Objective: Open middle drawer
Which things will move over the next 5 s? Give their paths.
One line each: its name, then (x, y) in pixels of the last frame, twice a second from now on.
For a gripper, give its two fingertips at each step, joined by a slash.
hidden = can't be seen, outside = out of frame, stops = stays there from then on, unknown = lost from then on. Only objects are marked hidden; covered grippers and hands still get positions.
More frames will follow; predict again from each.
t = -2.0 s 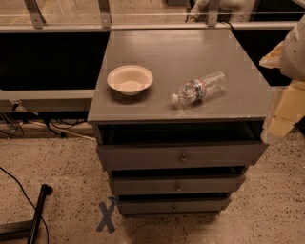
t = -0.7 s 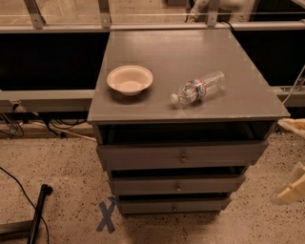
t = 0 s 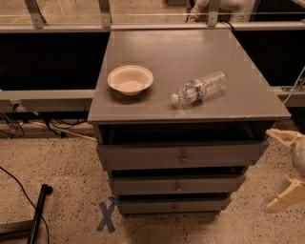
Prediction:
robot gripper: (267, 132)/(263, 209) (265, 151)/(253, 224) (266, 157)/(252, 229) (246, 168)/(247, 240) (234, 180)/(244, 242) (221, 188)/(234, 242) (196, 185)/(211, 242) (186, 184)/(199, 240) (186, 184)/(200, 241) (190, 182)/(202, 237) (194, 179)/(203, 231)

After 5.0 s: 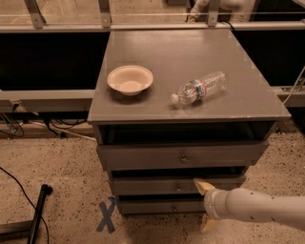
robot gripper: (194, 179)/(203, 231) (194, 178)/(203, 230) (193, 176)/(203, 226) (192, 172)/(202, 220) (191, 168)/(202, 214) (191, 168)/(201, 214) (191, 168)/(201, 214) (193, 169)/(201, 212) (197, 172)/(202, 206) (198, 174)/(200, 198) (199, 177)/(201, 199)

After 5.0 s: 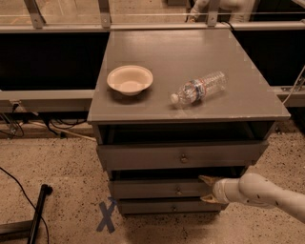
gray wooden drawer: (177, 183) (178, 190) (179, 195) stops
robot gripper: (199, 177)/(201, 199) (199, 186)/(202, 210) (197, 188)/(203, 223) (196, 179)/(209, 230) (193, 181)/(208, 231) (193, 189)/(205, 232) (194, 190)/(208, 234) (196, 191)/(204, 220) (199, 190)/(202, 204) (200, 190)/(200, 193) (199, 191)/(199, 193)

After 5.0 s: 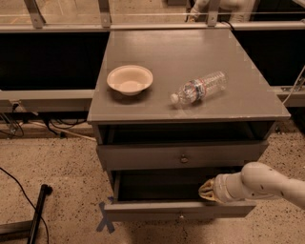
gray wooden drawer: (179, 195) (179, 195) (179, 195) (179, 195) (179, 197) (180, 205) (180, 208) stops
robot gripper: (199, 191)/(199, 193) (197, 191)/(198, 195) (196, 191)/(196, 194) (195, 191)/(195, 194) (194, 195)/(195, 199) (197, 210)/(198, 214) (200, 218)/(200, 223) (201, 218)/(201, 223) (202, 214)/(202, 219) stops

